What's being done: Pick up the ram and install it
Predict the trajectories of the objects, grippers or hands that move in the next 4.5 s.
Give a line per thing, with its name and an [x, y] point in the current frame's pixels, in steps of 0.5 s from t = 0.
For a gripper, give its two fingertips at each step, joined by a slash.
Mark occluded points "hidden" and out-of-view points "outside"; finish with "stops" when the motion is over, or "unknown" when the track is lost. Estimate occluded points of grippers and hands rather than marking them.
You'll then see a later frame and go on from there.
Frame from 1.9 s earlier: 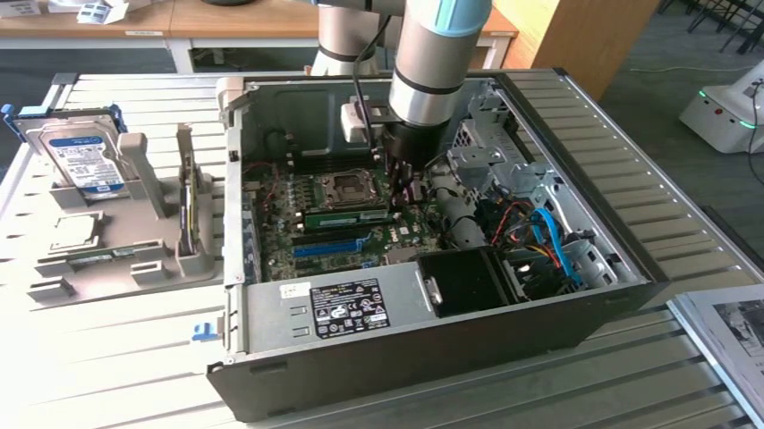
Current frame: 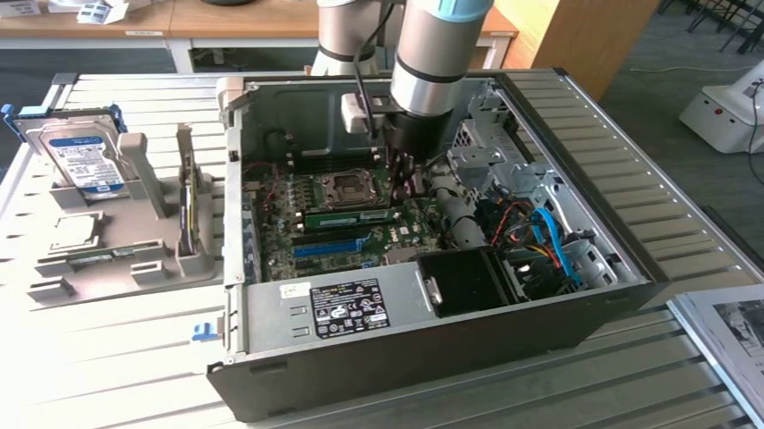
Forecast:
robot gripper: [394, 206]/[394, 200] [394, 204]/[394, 198] [395, 203]/[395, 197] [395, 203]/[395, 197] [394, 202]/[394, 196] [392, 201]/[392, 195] [390, 201]/[390, 195] [387, 202]/[387, 196] [383, 202]/[383, 196] [379, 202]/[379, 196]

